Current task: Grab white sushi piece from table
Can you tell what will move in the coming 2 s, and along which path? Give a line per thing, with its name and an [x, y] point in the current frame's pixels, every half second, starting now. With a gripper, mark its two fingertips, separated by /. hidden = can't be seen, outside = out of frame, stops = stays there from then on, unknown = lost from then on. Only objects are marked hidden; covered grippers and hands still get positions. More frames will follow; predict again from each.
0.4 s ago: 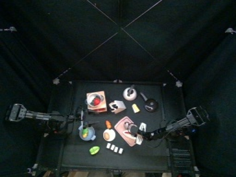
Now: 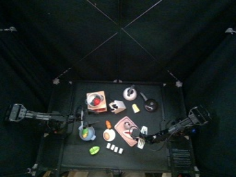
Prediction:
robot's right gripper: [132, 139]/[134, 134] [128, 148]/[130, 142] [121, 155]/[124, 146] [120, 157]/[122, 148] [119, 156]/[121, 147]

